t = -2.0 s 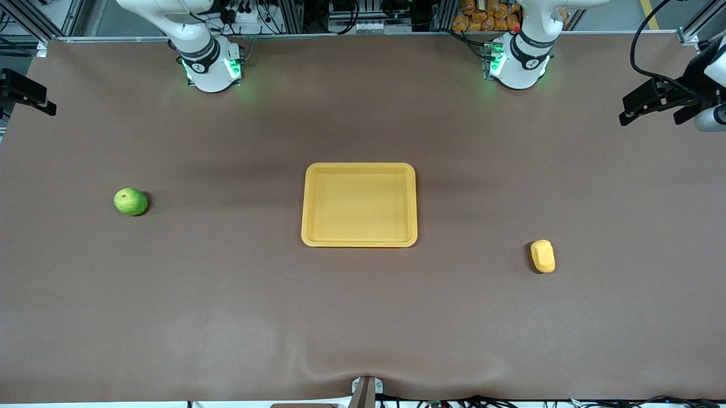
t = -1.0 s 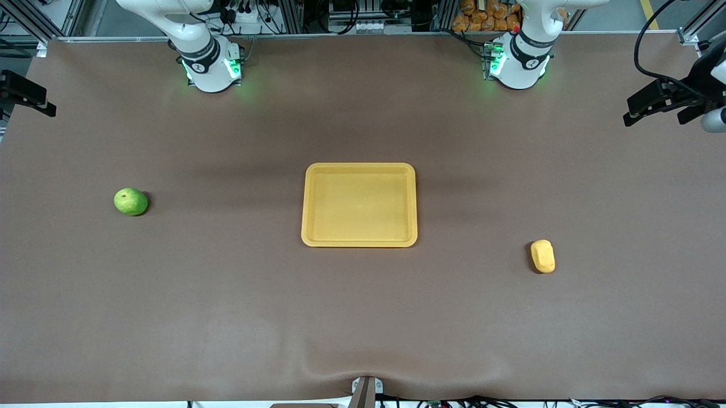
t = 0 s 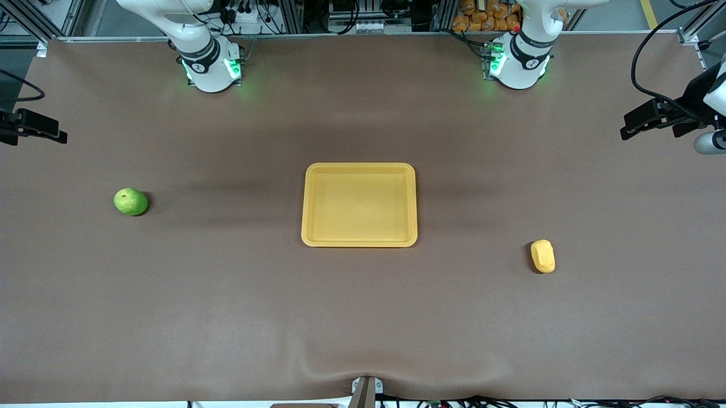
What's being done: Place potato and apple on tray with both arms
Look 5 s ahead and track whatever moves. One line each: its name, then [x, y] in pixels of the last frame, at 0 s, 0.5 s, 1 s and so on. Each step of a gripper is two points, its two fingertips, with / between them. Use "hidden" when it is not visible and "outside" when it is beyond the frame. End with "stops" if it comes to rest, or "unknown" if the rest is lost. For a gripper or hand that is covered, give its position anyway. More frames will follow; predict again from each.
robot's left gripper: [627, 138]/[677, 135] [625, 148]/[674, 144] [608, 185]/[653, 182] [579, 217]/[619, 214] [558, 236]/[593, 234] [547, 245]/[581, 242] [541, 253]/[572, 250] [537, 257]/[564, 254] [537, 259]/[558, 257] [539, 259]/[554, 257] [536, 258]/[550, 257]
robot's right gripper: [20, 141]/[65, 139] [24, 152]/[68, 151] [35, 165]/[77, 165] [50, 178]/[88, 179] [62, 182]/[97, 184] [74, 185]/[106, 188] [80, 187]/[111, 192] [88, 194]/[117, 198] [101, 196]/[128, 200] [105, 197]/[132, 201] [109, 198]/[135, 202]

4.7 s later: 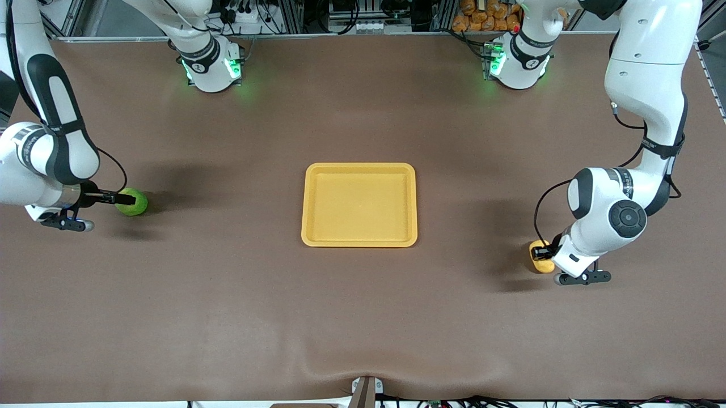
green apple: [130, 202] [130, 202] [130, 202] [124, 200] [109, 196] [108, 191] [128, 187] [152, 180] [182, 177] [214, 180] [246, 185]
yellow potato: [543, 256] [527, 249] [500, 241] [474, 235] hidden hidden [398, 212] [398, 212] hidden [398, 212] [398, 212]
robot's left gripper: [539, 259]/[554, 257] [531, 254]/[546, 254] [499, 243]/[514, 244] [445, 228]/[461, 228] [404, 214]/[419, 214] [392, 214]/[407, 215] [392, 215]/[407, 215] [392, 214]/[408, 215] [394, 226]/[427, 224] [454, 224]/[492, 215] [525, 207]/[569, 197]
robot's right gripper: [105, 196]/[132, 201] [111, 198]/[137, 202] [115, 200]/[137, 203] [111, 198]/[133, 200] [90, 194]/[113, 196] [86, 190]/[110, 193] [113, 187]/[138, 191] [136, 176]/[161, 183] [166, 172]/[192, 181] [202, 175]/[226, 187] [233, 178]/[256, 192]

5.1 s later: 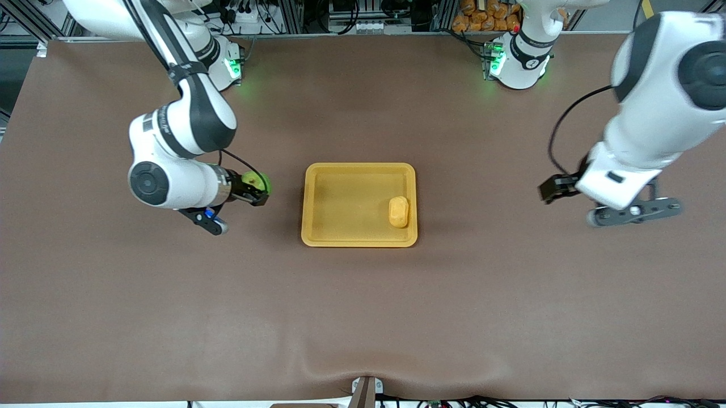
green apple: [254, 186] [283, 192] [304, 196] [314, 200] [325, 203] stops
robot's left gripper: [549, 202]/[594, 194] [614, 181]/[664, 175] [628, 160]/[680, 155] [622, 151]/[674, 147] [625, 143]/[676, 138] [628, 142]/[679, 137] [630, 140]/[681, 134] [625, 139]/[676, 134] [611, 137]/[662, 135] [610, 136]/[661, 134] [612, 131]/[663, 129]
robot's right gripper: [241, 179]/[263, 193] [268, 184]/[288, 199] [297, 188]/[315, 204] [309, 191]/[327, 207] [317, 194]/[334, 210] [316, 194]/[336, 214] [309, 193]/[330, 214] [293, 193]/[315, 215] [267, 188]/[291, 212] [235, 188]/[264, 211] [186, 182]/[220, 203]

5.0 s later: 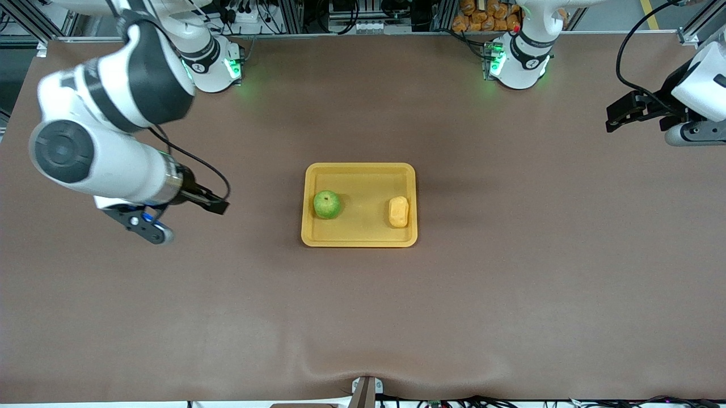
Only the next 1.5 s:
robot's left gripper: [612, 131]/[663, 129] [614, 128]/[665, 126] [615, 123]/[667, 120] [617, 118]/[669, 115]
robot's right gripper: [188, 183]/[222, 203] [134, 169]/[172, 185] [91, 164]/[133, 175] [65, 144]/[108, 153]

